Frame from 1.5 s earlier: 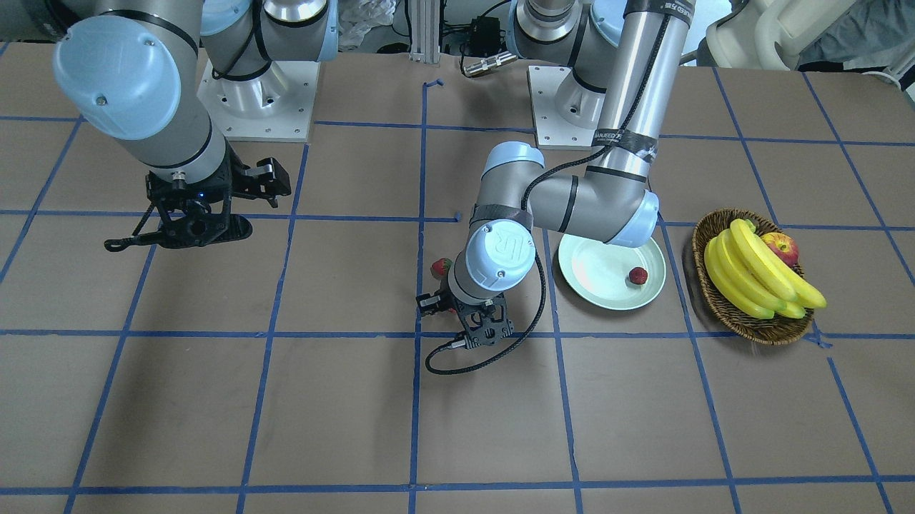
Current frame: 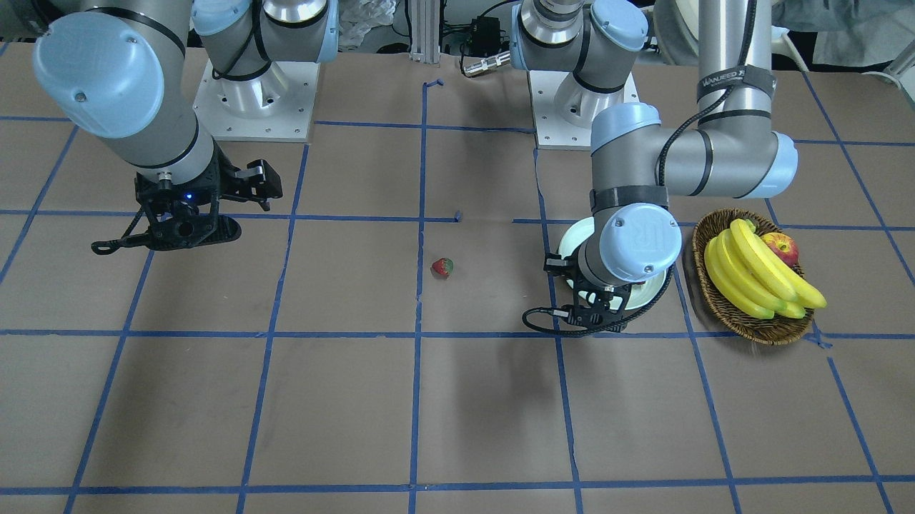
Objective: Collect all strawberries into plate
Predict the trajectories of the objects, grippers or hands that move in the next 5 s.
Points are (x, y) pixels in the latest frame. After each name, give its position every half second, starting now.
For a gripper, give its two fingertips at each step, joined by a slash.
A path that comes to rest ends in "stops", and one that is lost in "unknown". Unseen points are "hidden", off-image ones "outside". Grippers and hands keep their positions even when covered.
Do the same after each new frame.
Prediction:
robot's left gripper: (584, 276)/(566, 274) (619, 260)/(602, 257) (632, 260)/(597, 252) (633, 265)/(583, 256) (582, 258)/(531, 259) (520, 241)/(474, 254) (483, 234)/(441, 253) (473, 246)/(433, 267) (468, 251)/(430, 271) (455, 260)/(438, 269) (453, 269)/(438, 275)

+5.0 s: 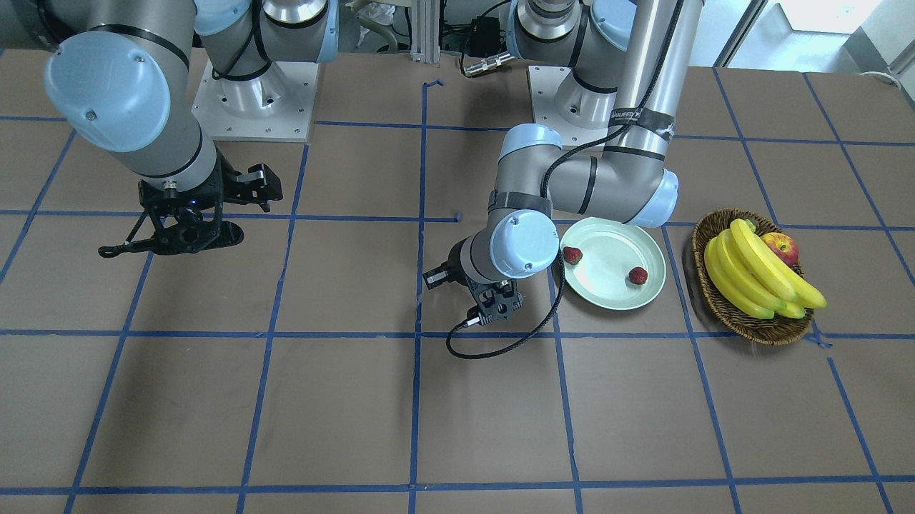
robot's left gripper: (453, 268)/(438, 275) (490, 287)/(473, 291) (579, 282)/(562, 281) (621, 261)/(604, 258) (633, 258)/(598, 250) (662, 265)/(607, 254) (690, 255)/(624, 250) (677, 233)/(611, 231) (649, 229)/(585, 226) (650, 224)/(585, 221) (655, 211)/(588, 208)
robot's right gripper: (265, 207)/(199, 216) (259, 208)/(193, 217) (255, 208)/(189, 218) (255, 208)/(189, 218) (255, 208)/(188, 218) (255, 208)/(189, 218) (250, 207)/(182, 216) (240, 204)/(165, 209) (257, 200)/(182, 202) (267, 203)/(193, 206) (270, 206)/(198, 210)

